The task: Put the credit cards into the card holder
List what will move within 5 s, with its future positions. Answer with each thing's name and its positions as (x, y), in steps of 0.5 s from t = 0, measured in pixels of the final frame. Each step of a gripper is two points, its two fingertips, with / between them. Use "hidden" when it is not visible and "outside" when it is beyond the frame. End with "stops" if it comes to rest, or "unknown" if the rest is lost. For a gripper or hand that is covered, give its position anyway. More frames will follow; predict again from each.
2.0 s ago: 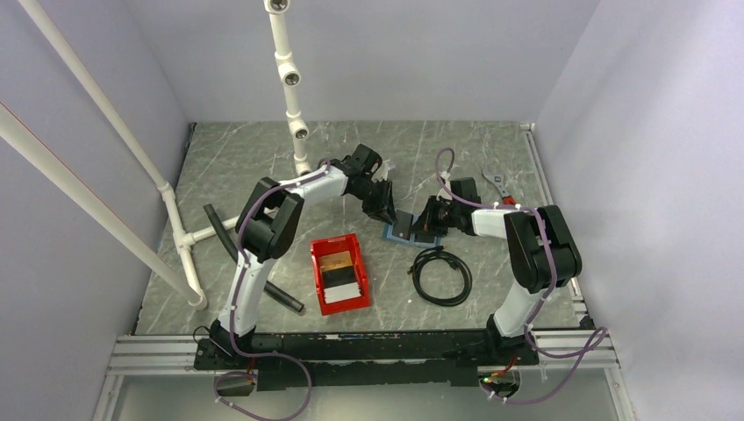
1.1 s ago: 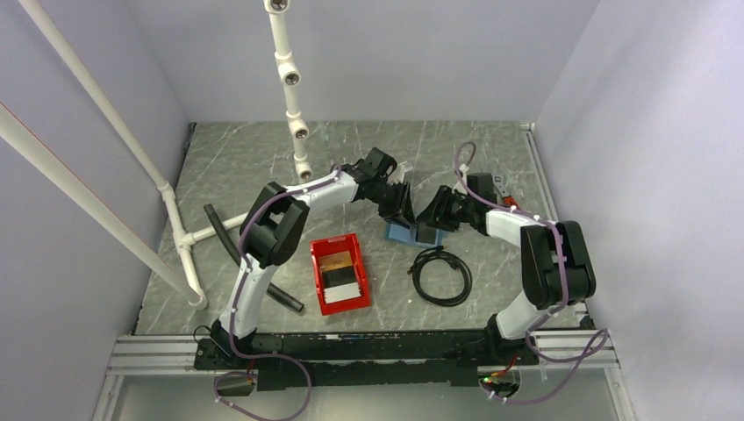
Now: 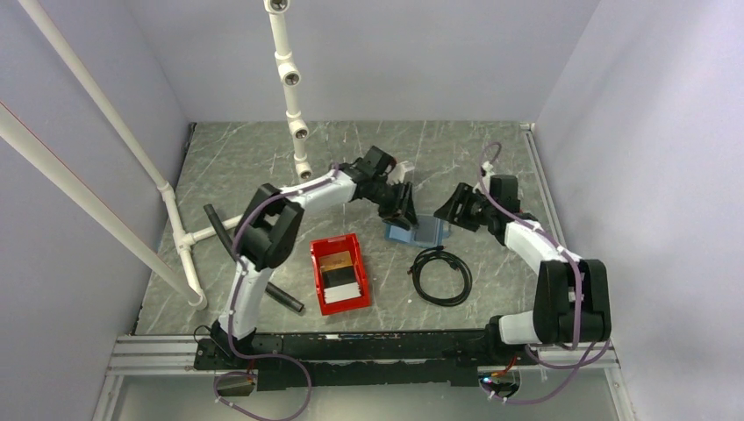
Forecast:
black credit card: (338, 277) (338, 277) hidden hidden hidden hidden hidden (342, 285) (354, 267) (391, 213) (407, 207)
robot's left gripper: (409, 227)/(418, 225) (322, 237)/(337, 234) (312, 264)/(324, 260) (312, 261)/(323, 258) (312, 261)/(322, 258) (312, 262)/(322, 259) (312, 262)/(322, 259) (313, 264)/(323, 260) (307, 244)/(325, 238) (338, 207)/(353, 203) (397, 217)/(403, 211)
robot's right gripper: (435, 214)/(448, 219) (355, 273)/(362, 246) (335, 298)/(333, 269) (339, 314)/(336, 287) (340, 313)/(337, 288) (340, 307)/(338, 293) (340, 303)/(339, 297) (339, 297)/(339, 295) (338, 283)/(338, 283) (397, 205)/(397, 205) (416, 197)/(416, 197)

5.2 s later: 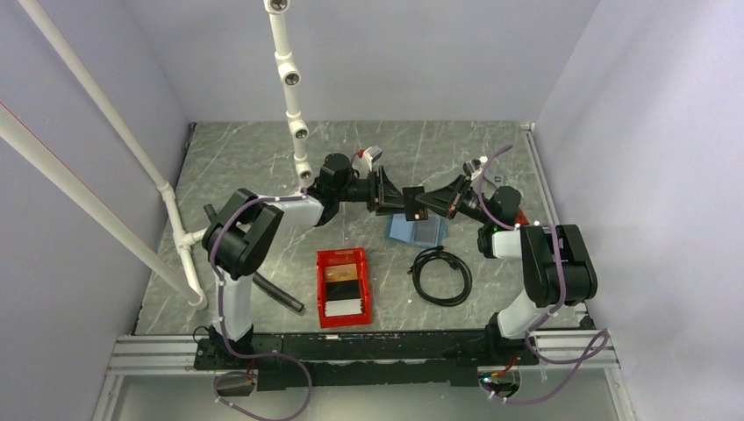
black credit card: (415, 204) (428, 205) (426, 210) (415, 219) (403, 228) (403, 230) (404, 230) (406, 228) stops
robot's left gripper: (407, 210)/(412, 205) (409, 213)/(416, 205) (424, 213)/(424, 213) (398, 235)/(398, 235) (401, 233)/(401, 233) (404, 232)/(404, 232) (404, 233)/(404, 233) (405, 232)/(405, 232) (409, 228)/(409, 228) stops
robot's right gripper: (417, 197)/(417, 197) (431, 198)/(431, 198) (431, 202)/(433, 206) (432, 224)/(433, 224) (436, 231)/(436, 231) stops

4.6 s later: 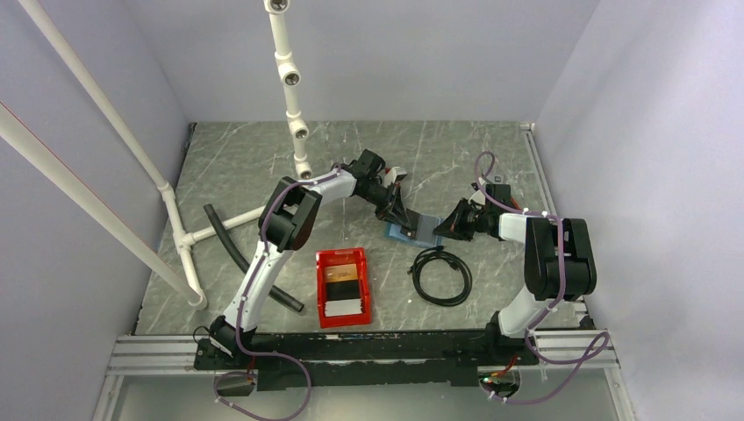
blue card holder: (415, 229) (413, 229) (412, 229) (411, 229) (410, 229) (402, 228) stops
robot's left gripper: (410, 226)/(410, 226) (412, 230)/(418, 228) (412, 229)/(425, 229) (414, 228)/(437, 230) (411, 229)/(434, 232) (398, 225)/(421, 224) (393, 225)/(416, 224) (397, 224)/(421, 227) (386, 222)/(409, 225) (401, 226)/(423, 230) (407, 228)/(429, 230)

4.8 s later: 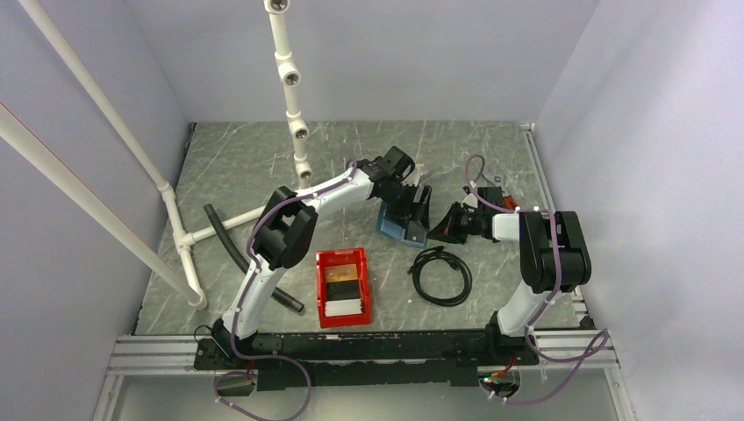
red plastic bin: (343, 286) (343, 286) (343, 286) (343, 286) (343, 287) (343, 288) (345, 296) (346, 299) stops
black credit card: (342, 291) (342, 291) (342, 291) (342, 291) hidden hidden (347, 294) (369, 256) (391, 217) (408, 212) (413, 228)
robot's left gripper: (408, 228)/(429, 230) (398, 223)/(423, 227) (307, 234)/(334, 231) (300, 263)/(325, 254) (298, 266)/(323, 256) (295, 265)/(320, 255) (295, 267)/(321, 257) (294, 267)/(320, 257) (296, 247)/(322, 237) (352, 203)/(373, 198) (390, 223)/(391, 223)
robot's right gripper: (428, 235)/(428, 235) (439, 220)/(441, 221) (374, 239)/(390, 225) (341, 309)/(342, 282) (337, 325)/(336, 298) (340, 324)/(340, 303) (341, 319)/(342, 310) (344, 308)/(344, 307) (346, 252)/(346, 252) (428, 200)/(428, 200) (418, 221)/(418, 221)

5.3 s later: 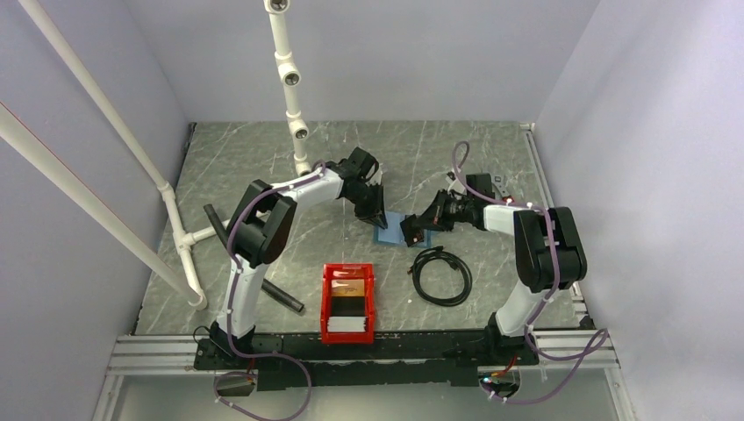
black credit card: (412, 230) (410, 228) (407, 226) (405, 225) (405, 225) (403, 225) (400, 226) (394, 226) (387, 226) stops
robot's right gripper: (414, 223)/(414, 223) (411, 223)/(411, 223) (407, 219)/(407, 219) (400, 220)/(400, 220) (403, 219)/(403, 219) (400, 219)/(400, 219) (400, 214)/(409, 217) (397, 224)/(399, 225) (395, 227)/(402, 228) stops

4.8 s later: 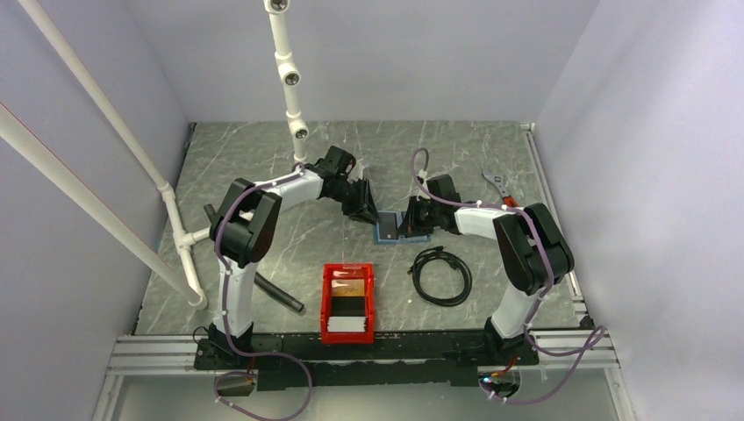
black credit card: (387, 226) (387, 226) (387, 224) (387, 224) (386, 224) (391, 222) (404, 221) (413, 223) stops
robot's left gripper: (376, 222)/(380, 220) (377, 223)/(383, 221) (378, 225)/(384, 222) (376, 225)/(384, 222) (376, 226)/(384, 223) (383, 226)/(389, 223) (396, 221)/(403, 218) (395, 224)/(403, 221) (396, 223)/(403, 220) (395, 223)/(403, 220) (388, 223)/(401, 219)

